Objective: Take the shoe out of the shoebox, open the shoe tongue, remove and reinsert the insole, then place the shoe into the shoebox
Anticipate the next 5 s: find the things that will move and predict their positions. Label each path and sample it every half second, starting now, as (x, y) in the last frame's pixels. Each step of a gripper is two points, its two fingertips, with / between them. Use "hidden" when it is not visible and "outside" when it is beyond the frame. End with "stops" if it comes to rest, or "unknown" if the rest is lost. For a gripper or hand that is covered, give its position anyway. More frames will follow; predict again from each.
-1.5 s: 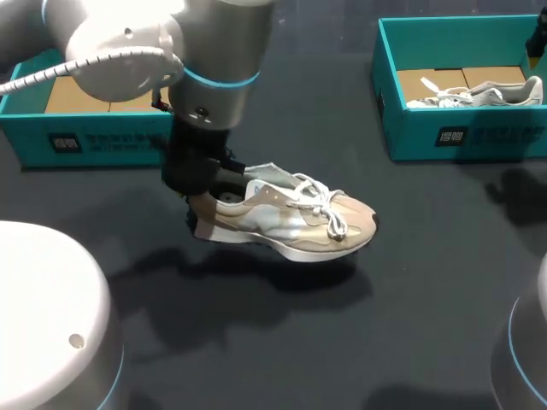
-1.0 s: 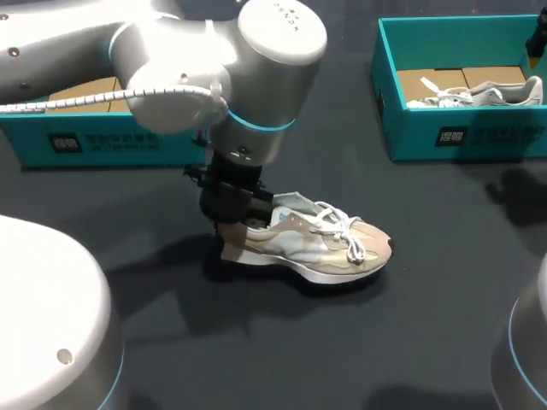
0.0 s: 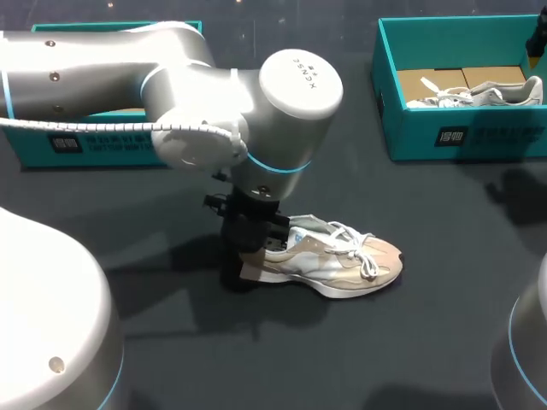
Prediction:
robot's left gripper: (238, 242)/(230, 240) (234, 250)/(227, 248) (251, 251)/(221, 244) (260, 225)/(208, 226) (238, 208)/(187, 221) (227, 200)/(185, 230) (211, 211)/(180, 245) (192, 214)/(171, 253) (183, 217)/(172, 255) (180, 222)/(169, 260) (180, 226)/(174, 263)

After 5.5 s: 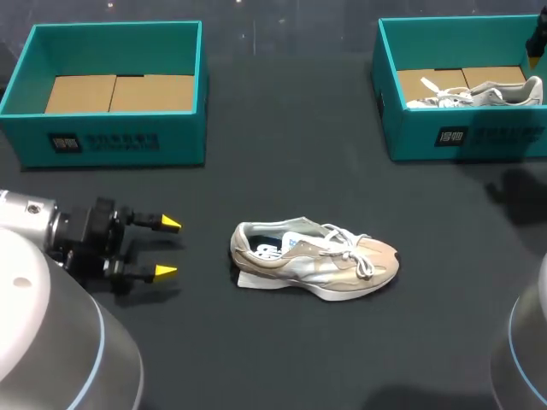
robot's left gripper: (178, 233)/(175, 271) (187, 236)/(183, 274) (206, 236)/(202, 273) (222, 233)/(218, 270) (235, 234)/(231, 272) (246, 236)/(242, 273) (256, 238)/(251, 275) (267, 241)/(261, 279) (271, 243)/(266, 276) stops

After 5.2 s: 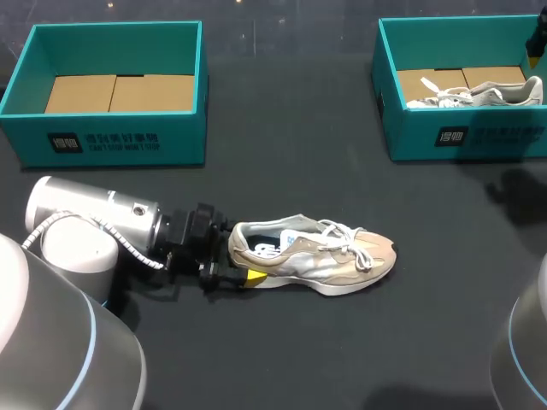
robot's right gripper: (531, 67)/outside (531, 67)/outside (489, 86)/(543, 86) (418, 152)/(475, 157) (367, 176)/(425, 181) (365, 191)/(423, 194) (315, 220)/(371, 223) (311, 227)/(366, 226) (277, 237)/(330, 234) (259, 243)/(310, 237) (250, 249)/(298, 239)

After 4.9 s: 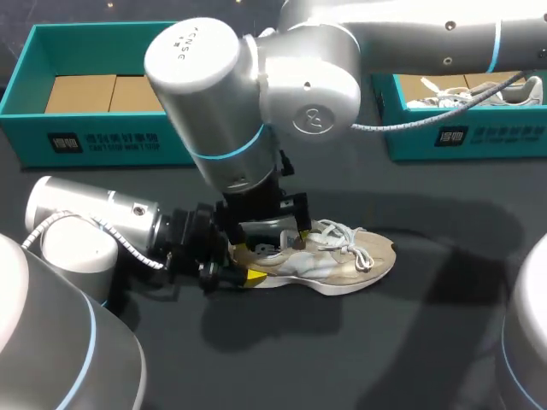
robot's right gripper: (249, 248)/(298, 238) (262, 249)/(308, 235) (270, 245)/(315, 231) (279, 248)/(324, 237) (293, 243)/(330, 236) (294, 240)/(330, 234) (292, 246)/(316, 242) (303, 235)/(311, 234) (312, 236)/(314, 236) (334, 231)/(336, 231) (375, 233)/(377, 233)

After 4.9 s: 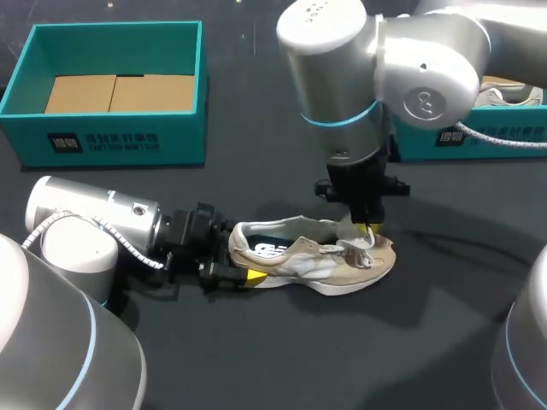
robot's right gripper: (369, 232)/(371, 232) (385, 237)/(389, 237) (385, 238)/(401, 238) (375, 211)/(393, 209) (330, 188)/(347, 187) (298, 211)/(298, 211) (288, 219)/(288, 219) (272, 230)/(272, 230) (263, 241)/(263, 241) (265, 246)/(265, 246) (273, 254)/(273, 254)

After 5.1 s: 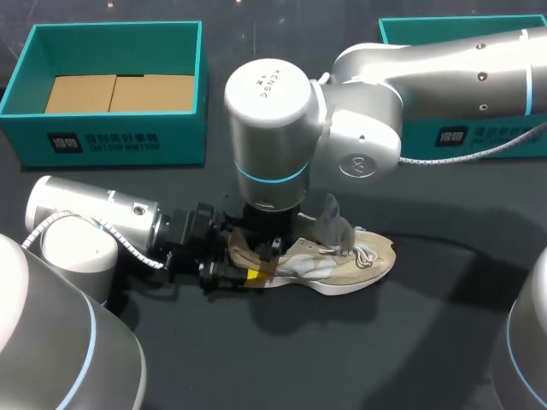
black insole with white logo: (309, 259) (309, 259) (309, 259) (309, 259) (309, 259) (309, 259) (307, 254) (304, 250) (297, 248) (289, 245) (285, 243)
robot's right gripper: (277, 255)/(277, 255) (294, 257)/(297, 247) (293, 257)/(297, 243) (295, 263)/(299, 250) (299, 264)/(299, 262) (299, 260)/(299, 258) (303, 247)/(303, 245) (297, 240)/(297, 238) (282, 237)/(282, 235) (276, 245)/(273, 225) (273, 234)/(272, 218)

